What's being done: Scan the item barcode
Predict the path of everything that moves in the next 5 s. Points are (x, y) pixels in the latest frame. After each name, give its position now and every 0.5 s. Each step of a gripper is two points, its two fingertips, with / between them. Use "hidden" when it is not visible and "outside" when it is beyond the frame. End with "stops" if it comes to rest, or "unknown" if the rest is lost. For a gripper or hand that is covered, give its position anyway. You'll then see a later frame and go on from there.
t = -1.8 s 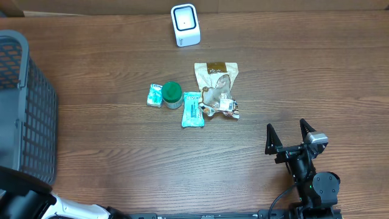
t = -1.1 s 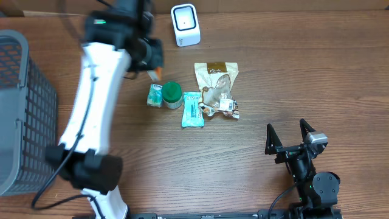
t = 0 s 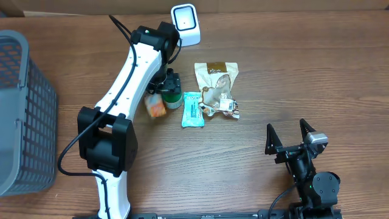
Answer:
robot's left gripper: (141, 96)/(171, 94) (128, 83)/(161, 77) (61, 90)/(95, 77) (37, 100)/(70, 78) stops
robot's right gripper: (269, 125)/(300, 120) (269, 125)/(300, 120) (269, 125)/(300, 120) (269, 125)/(300, 120) (262, 129)/(291, 118) (242, 125)/(259, 108) (196, 92)/(210, 86) (198, 93)/(209, 96) (204, 96)/(211, 98) (205, 110)/(210, 112) (251, 102)/(264, 108)

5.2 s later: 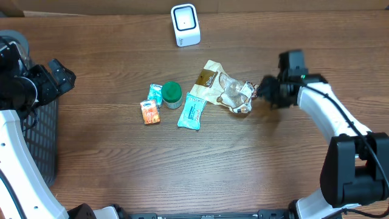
beige and brown snack pouch: (224, 88) (224, 88) (240, 90) (255, 92) (263, 100) (259, 117) (259, 117) (259, 117) (244, 117) (219, 117) (218, 117)
robot's right gripper: (257, 86)/(270, 92) (214, 77)/(227, 81) (232, 99)/(246, 105) (255, 87)/(271, 93) (251, 71)/(267, 77) (210, 105)/(227, 108) (212, 103)/(230, 106) (280, 109)/(298, 118) (259, 101)/(277, 107) (222, 116)/(238, 115) (233, 110)/(248, 114)

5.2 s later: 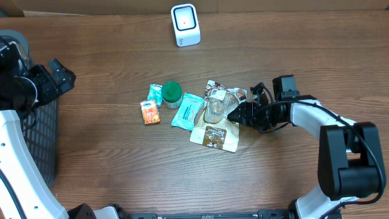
small orange packet: (150, 111) (147, 111) (134, 108) (121, 104) (111, 99) (108, 97) stops
small teal tissue pack: (155, 96) (150, 94) (138, 90) (128, 86) (121, 81) (118, 80) stops
green-lidded jar: (172, 95) (165, 92) (154, 88) (143, 85) (135, 82) (132, 80) stops
teal wet wipes pack: (188, 111) (176, 112) (163, 110) (150, 107) (139, 106) (135, 105) (135, 105) (135, 105) (135, 105) (135, 105) (130, 107)
beige and brown snack pouch: (218, 117) (204, 114) (192, 114) (180, 114) (164, 113) (176, 122) (199, 118) (187, 118) (173, 119) (171, 119) (163, 117)
robot's right gripper: (229, 118)/(241, 122) (215, 115)/(223, 119) (194, 110)/(199, 112) (196, 114)/(206, 121) (175, 111)/(181, 115) (186, 120)/(186, 120) (211, 112)/(211, 112) (203, 107)/(209, 106) (183, 113)/(193, 114) (185, 111)/(197, 113) (170, 114)/(178, 115)

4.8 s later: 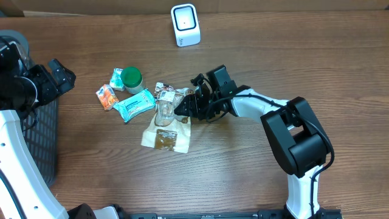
small orange packet: (108, 97) (102, 96) (99, 93) stops
small teal tissue pack: (118, 80) (117, 80) (112, 77) stops
green-lidded jar: (132, 80) (131, 80) (126, 78) stops
teal wet wipes pack: (135, 105) (123, 109) (111, 109) stops
beige and brown snack pouch: (169, 119) (154, 116) (141, 117) (140, 115) (169, 119) (195, 123) (201, 126) stops
robot's left gripper: (37, 100)/(70, 78) (37, 100)/(70, 78) (37, 100)/(70, 78) (37, 100)/(70, 78) (37, 100)/(70, 78) (37, 100)/(70, 78) (33, 93)/(67, 72) (97, 80)/(97, 80) (182, 109)/(183, 109) (186, 135)/(186, 135) (194, 142)/(194, 142)
robot's right gripper: (176, 114)/(187, 115) (165, 111)/(170, 112) (153, 114)/(157, 114) (153, 113)/(158, 115) (176, 118)/(176, 118) (212, 117)/(212, 117) (213, 119)/(213, 119) (213, 119)/(213, 119) (213, 118)/(213, 118) (213, 118)/(213, 118) (209, 118)/(215, 118)

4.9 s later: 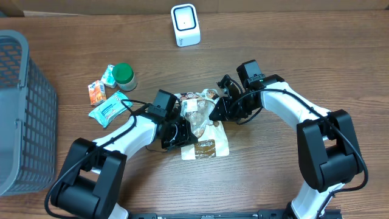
small teal tissue pack: (110, 76) (110, 76) (110, 76) (110, 76) (110, 76) (110, 76) (111, 77) hidden (167, 94) stops
green-lidded jar: (124, 77) (124, 77) (124, 77) (124, 77) (124, 77) (124, 77) (125, 77) (157, 78) (180, 84) (184, 85) (184, 85)
beige and brown snack pouch: (201, 125) (202, 123) (206, 123) (209, 123) (215, 119) (221, 114) stops
robot's left gripper: (193, 142)/(193, 142) (195, 143)/(195, 142) (195, 144)/(195, 144) (187, 143)/(187, 143) (119, 89)/(120, 89) (81, 71)/(88, 70) (100, 74)/(113, 73) (137, 78)/(146, 80) (162, 94)/(168, 95) (138, 85)/(164, 82) (70, 96)/(93, 86)
robot's right gripper: (210, 118)/(215, 118) (206, 114)/(211, 114) (204, 127)/(207, 127) (208, 124)/(208, 124) (220, 112)/(221, 112) (222, 114)/(222, 114) stops

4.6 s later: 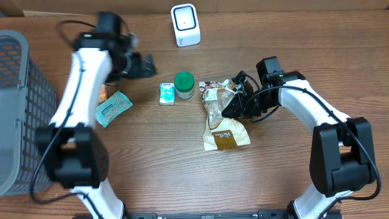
small orange packet: (98, 93) (99, 93) (99, 92) (113, 96) (137, 104) (160, 111) (165, 113) (171, 116) (194, 128) stops
small teal tissue pack: (167, 94) (167, 94) (167, 94) (169, 95) (173, 96) (177, 97) (177, 97) (182, 98) (199, 102) stops
green-lidded jar: (184, 85) (184, 85) (184, 85) (186, 85) (188, 84) (191, 84) (191, 84) stops
teal wet wipes pack: (111, 109) (111, 109) (111, 109) (112, 111) (114, 114) (117, 117) (119, 118) (131, 118) (170, 119) (162, 126) (162, 126)
beige and brown snack pouch: (222, 116) (222, 116) (222, 116) (222, 116) (223, 116) (223, 116) (224, 116) (226, 115) (236, 99) (240, 77) (231, 85)
robot's left gripper: (122, 76)/(150, 72) (76, 97)/(91, 92) (86, 93)/(99, 91) (105, 101)/(108, 100) (140, 105)/(140, 105) (153, 115)/(168, 115) (109, 114)/(125, 109) (127, 112)/(140, 107) (165, 115)/(177, 112) (124, 101)/(147, 92) (77, 88)/(110, 84)
robot's right gripper: (223, 115)/(223, 115) (223, 114)/(223, 114) (223, 114)/(223, 114) (224, 115)/(224, 115) (224, 115)/(224, 115) (224, 115)/(224, 115) (224, 117)/(224, 117) (225, 117)/(225, 117) (242, 95)/(242, 95) (244, 79)/(244, 79) (233, 93)/(233, 93)

